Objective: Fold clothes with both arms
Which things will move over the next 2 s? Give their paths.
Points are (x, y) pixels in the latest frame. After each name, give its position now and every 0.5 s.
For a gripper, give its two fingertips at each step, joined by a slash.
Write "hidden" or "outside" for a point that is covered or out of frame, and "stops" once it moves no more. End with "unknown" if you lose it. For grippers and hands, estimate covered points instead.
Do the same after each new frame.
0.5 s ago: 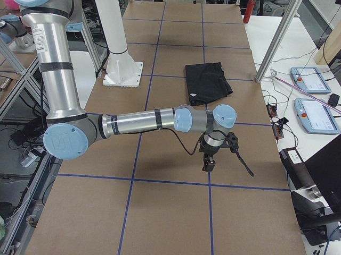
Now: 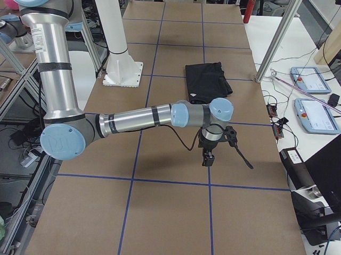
robot's right gripper: (200, 148)/(204, 165) (192, 149)/(196, 166) (187, 153)/(189, 170) stops

